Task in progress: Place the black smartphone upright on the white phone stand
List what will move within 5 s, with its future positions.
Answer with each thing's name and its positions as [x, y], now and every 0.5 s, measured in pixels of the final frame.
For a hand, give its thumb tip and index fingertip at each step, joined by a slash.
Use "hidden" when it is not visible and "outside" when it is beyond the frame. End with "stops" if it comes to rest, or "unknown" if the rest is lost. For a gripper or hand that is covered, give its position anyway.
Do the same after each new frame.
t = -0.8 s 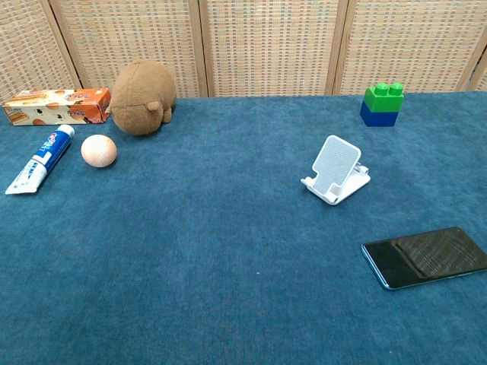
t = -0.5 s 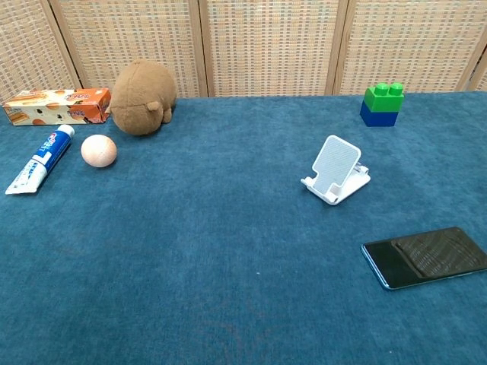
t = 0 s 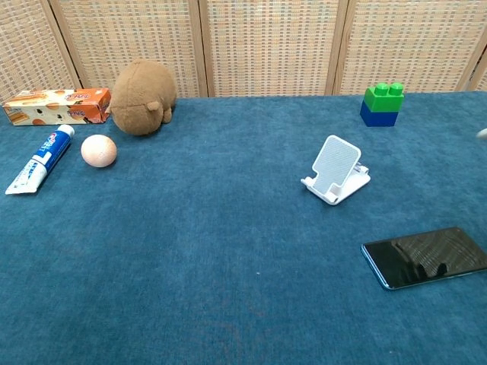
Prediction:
black smartphone: [426, 256] [426, 256] [426, 256] [426, 256] [424, 243] [399, 170] [372, 125] [358, 123] [349, 129] [344, 141] [336, 148]
silver robot hand: [485, 213]/[478, 136] [482, 272]/[423, 206] [476, 282]/[417, 219] [470, 286]/[412, 224] [465, 271]/[413, 213] [442, 188]/[388, 139] [414, 131]/[353, 94] [399, 123]/[332, 98] [380, 125]/[318, 112] [370, 138]/[314, 128] [361, 147]/[307, 138]

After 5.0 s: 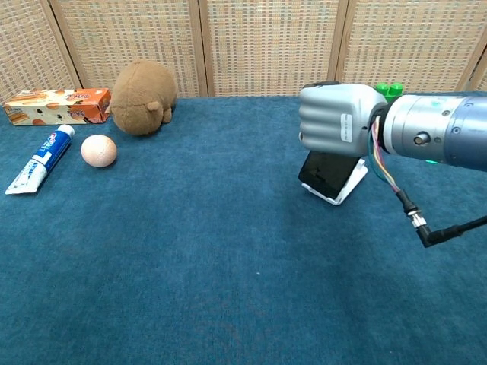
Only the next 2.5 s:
silver robot hand: [361, 147]/[307, 138] [361, 146]/[306, 137] [364, 148]/[303, 139] [367, 146]/[305, 137] [370, 138]/[307, 128] [374, 114]/[310, 99]

